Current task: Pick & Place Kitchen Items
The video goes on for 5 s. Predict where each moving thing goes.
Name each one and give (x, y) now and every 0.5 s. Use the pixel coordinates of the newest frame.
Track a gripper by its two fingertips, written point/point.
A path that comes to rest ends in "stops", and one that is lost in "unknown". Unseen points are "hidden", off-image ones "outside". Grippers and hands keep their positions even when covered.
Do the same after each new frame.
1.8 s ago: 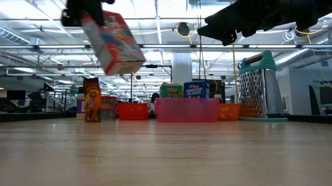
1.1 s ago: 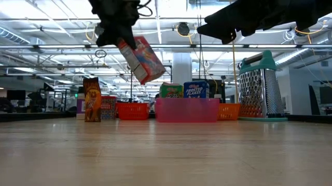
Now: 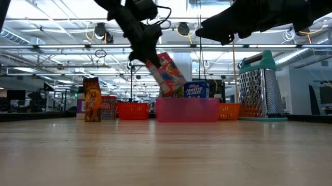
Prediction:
red Froot Loops cereal box: (166, 74) (165, 88) (162, 91) (165, 102) stops
robot's left gripper: (159, 69)/(161, 67) (158, 83)/(159, 83) (156, 83)/(157, 84) (157, 83)/(158, 84) (155, 66)/(157, 68) (131, 46)/(132, 43) (99, 64)/(94, 64) (91, 72)/(83, 75) (97, 75)/(89, 77) (88, 86)/(80, 89) (85, 89)/(84, 89)
robot's right gripper: (199, 34)/(195, 41) (200, 36)/(195, 43) (200, 37)/(195, 43) (200, 37)/(195, 43) (200, 38)/(195, 44) (201, 40)/(196, 47) (201, 41)/(196, 47) (201, 41)/(196, 48) (202, 44)/(197, 50) stops

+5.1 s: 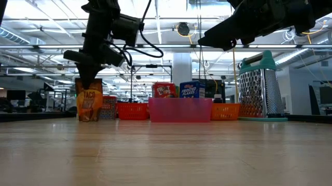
orange taco seasoning packet: (89, 100) (91, 93) (120, 70) (129, 73) (133, 85) (137, 95) (139, 97) (140, 101) stops
robot's left gripper: (83, 89)/(83, 89) (85, 83)/(85, 83) (119, 59)/(119, 59) (130, 63)/(130, 63) (132, 79)/(132, 79) (134, 89)/(134, 89) (139, 88)/(139, 88) (139, 87)/(140, 88) (130, 77)/(130, 78) (104, 73)/(104, 73) (99, 75)/(100, 75)
robot's right gripper: (202, 44)/(197, 50) (202, 44)/(197, 50) (202, 44)/(197, 50) (202, 44)/(197, 50) (202, 44)/(197, 50) (202, 44)/(197, 50) (202, 45)/(197, 50) (202, 45)/(197, 51) (204, 50)/(199, 55) stops

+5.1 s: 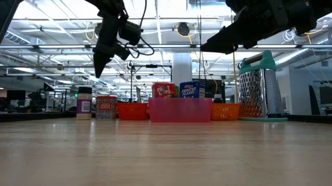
spice jar with purple label: (84, 103) (84, 103) (84, 103) (84, 103) (85, 103) (86, 103) (85, 102) (88, 92) (110, 72) (122, 68) (130, 71)
robot's left gripper: (96, 78)/(96, 78) (89, 80)/(89, 81) (88, 80)/(90, 82) (85, 82)/(91, 84) (76, 93)/(81, 96) (81, 96)/(86, 98) (77, 95)/(81, 96) (81, 84)/(84, 84) (105, 64)/(109, 64) (120, 62)/(124, 60) (125, 66)/(130, 65)

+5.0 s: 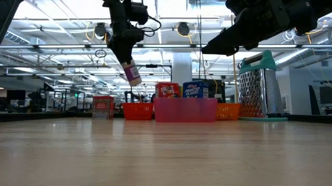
spice jar with purple label: (130, 71) (131, 81) (130, 88) (138, 89) (143, 92) (141, 96) (139, 102) stops
robot's left gripper: (125, 66)/(130, 65) (126, 76)/(131, 75) (125, 84)/(130, 84) (127, 86)/(132, 86) (134, 84)/(140, 84) (135, 92)/(140, 92) (142, 89)/(149, 90) (138, 85)/(144, 86) (115, 73)/(118, 76) (108, 78)/(107, 82) (106, 92)/(102, 97)

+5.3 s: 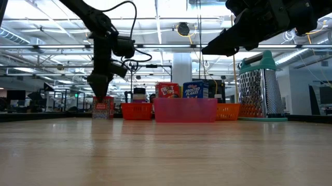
smoked paprika tin: (103, 107) (102, 107) (102, 107) (105, 103) (113, 91) (123, 81) (128, 83) (132, 88) (134, 93) (134, 93) (133, 98)
robot's left gripper: (105, 97)/(101, 102) (104, 101)/(102, 106) (104, 102)/(103, 105) (104, 99)/(104, 102) (117, 80)/(118, 82) (124, 76)/(125, 79) (131, 77)/(132, 79) (132, 84)/(133, 87) (137, 87)/(137, 90) (135, 86)/(137, 90) (135, 85)/(138, 90)

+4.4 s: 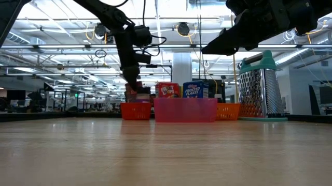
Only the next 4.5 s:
smoked paprika tin: (134, 92) (133, 97) (132, 102) (132, 105) stops
robot's left gripper: (136, 87)/(137, 90) (135, 85)/(137, 90) (131, 78)/(133, 83) (124, 53)/(126, 45) (116, 17)/outside (77, 16)/outside (18, 5)/outside outside outside (8, 106)/outside
robot's right gripper: (206, 55)/(201, 59) (206, 55)/(201, 59) (207, 56)/(201, 60) (207, 57)/(201, 61) (206, 56)/(202, 62) (204, 48)/(199, 56) (202, 45)/(199, 54) (201, 41)/(197, 51) stops

